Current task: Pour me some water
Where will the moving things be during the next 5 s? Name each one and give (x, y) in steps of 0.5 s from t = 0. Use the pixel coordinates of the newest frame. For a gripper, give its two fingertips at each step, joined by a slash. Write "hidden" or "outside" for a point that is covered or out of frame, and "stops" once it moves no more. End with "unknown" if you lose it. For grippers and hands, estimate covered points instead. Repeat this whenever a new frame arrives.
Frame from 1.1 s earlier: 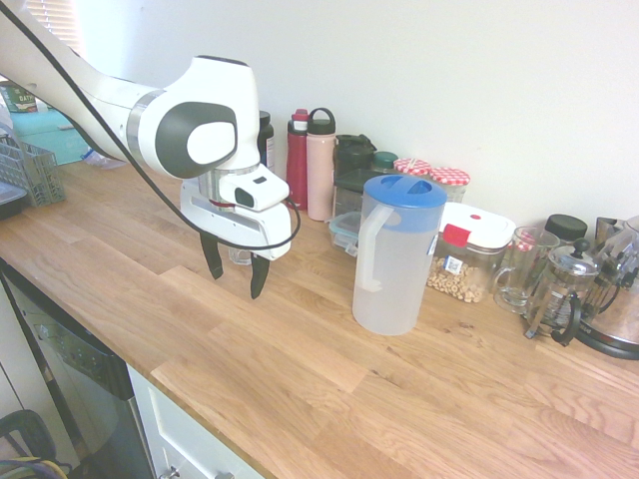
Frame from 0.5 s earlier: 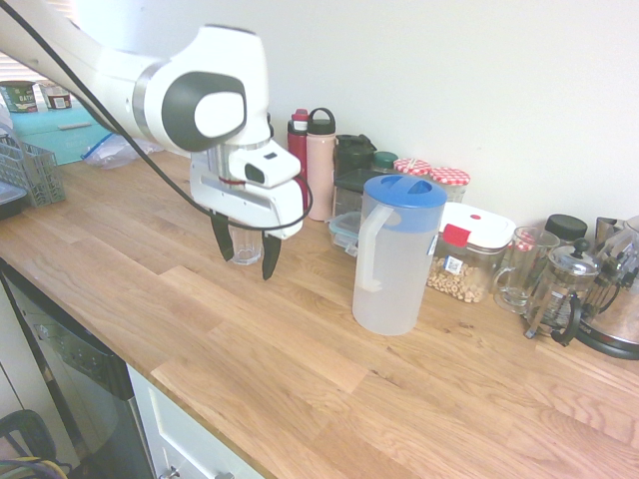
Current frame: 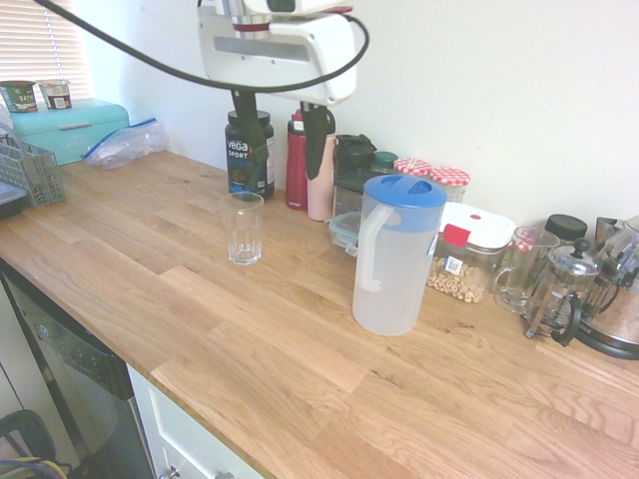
translucent pitcher with blue lid: (396, 253) (396, 253) (396, 253) (396, 253) (394, 253) (393, 243) (369, 220) (292, 203) (270, 198) (282, 200) (291, 208)
gripper: (318, 172)/(271, 157) (388, 212)/(334, 192) (398, 239)/(345, 222) (400, 248)/(355, 234) (386, 249)/(364, 242) (381, 247)/(376, 246) (363, 190)/(358, 189) (289, 184)/(284, 184) (275, 159)/(270, 161) (283, 160)/(279, 162) (287, 163)/(284, 165)

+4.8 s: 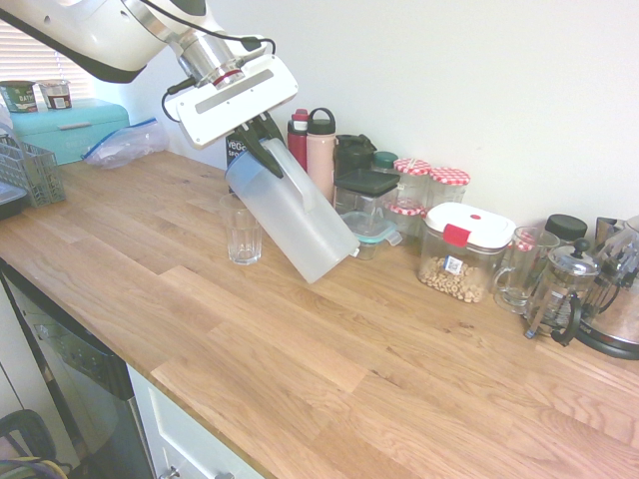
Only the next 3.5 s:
translucent pitcher with blue lid: (290, 208) (293, 208) (293, 209) (315, 206) (356, 220) (393, 246) (405, 242) (398, 257)
gripper: (287, 166)/(283, 168) (288, 164)/(285, 167) (287, 167)/(284, 169) (298, 159)/(294, 161) (366, 187)/(361, 188) (394, 223)/(389, 222) (393, 234)/(389, 232) (387, 243)/(382, 242)

